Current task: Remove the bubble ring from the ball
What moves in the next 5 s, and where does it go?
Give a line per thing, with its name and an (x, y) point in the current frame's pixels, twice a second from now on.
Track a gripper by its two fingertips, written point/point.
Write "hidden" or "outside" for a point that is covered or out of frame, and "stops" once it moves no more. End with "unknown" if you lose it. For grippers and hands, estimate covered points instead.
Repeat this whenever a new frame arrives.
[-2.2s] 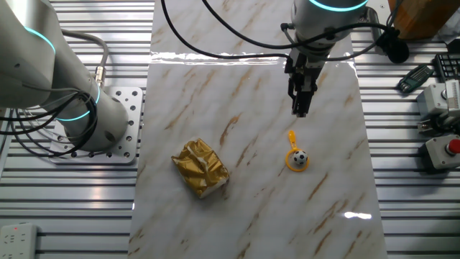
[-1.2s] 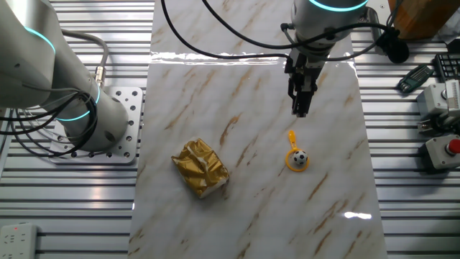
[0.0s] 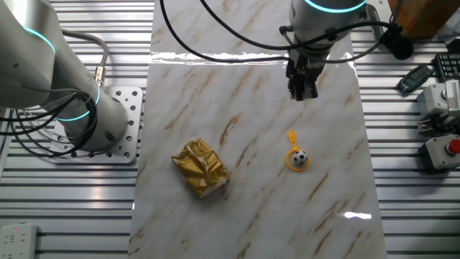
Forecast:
gripper: (293, 89)/(295, 100) (292, 92)/(292, 92) (292, 91)/(292, 91) (292, 91)/(292, 91) (292, 91)/(292, 91) (292, 91)/(292, 91) (291, 92)/(291, 92) (290, 89)/(290, 89) (293, 95)/(293, 95) (296, 110)/(296, 110) (296, 116)/(296, 116)

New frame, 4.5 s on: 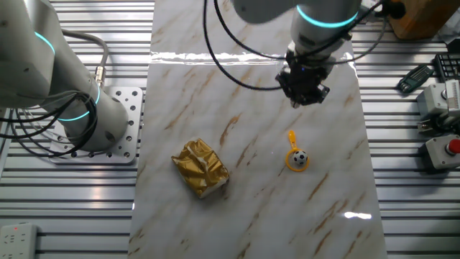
gripper: (296, 110)/(296, 110) (296, 116)/(296, 116) (296, 117)/(296, 117) (294, 123)/(294, 123) (294, 127)/(294, 127) (293, 130)/(293, 130) (294, 132)/(294, 132) (294, 132)/(294, 132) (293, 132)/(293, 132) (290, 132)/(297, 131) (290, 133)/(297, 132)

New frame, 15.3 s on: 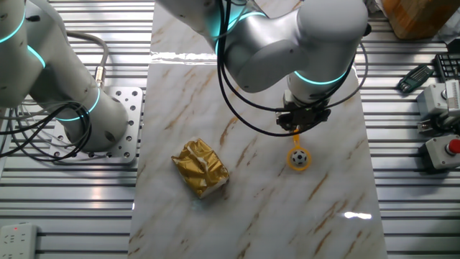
yellow bubble ring: (298, 150) (299, 150) (299, 148) (299, 147) (298, 144) (296, 139) (293, 133) (287, 123) (286, 115) (289, 112) (291, 113)
gripper: (294, 132)/(299, 132) (294, 131)/(299, 131) (295, 130)/(299, 130) (295, 129)/(300, 129) (295, 126)/(300, 126) (295, 120)/(300, 121) (295, 111)/(300, 112) (294, 102)/(299, 104) (300, 95)/(304, 98) (303, 98)/(307, 101) (305, 98)/(309, 100)

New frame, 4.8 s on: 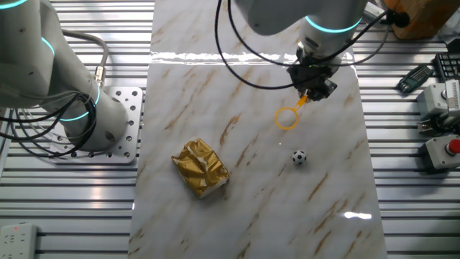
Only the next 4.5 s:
gripper: (303, 98)/(307, 100) (304, 98)/(308, 100) (304, 98)/(307, 100) (303, 98)/(307, 101) (302, 97)/(308, 101) (297, 93)/(314, 104) (298, 91)/(315, 104) (299, 89)/(310, 107) (289, 101)/(293, 116) (283, 103)/(285, 119)

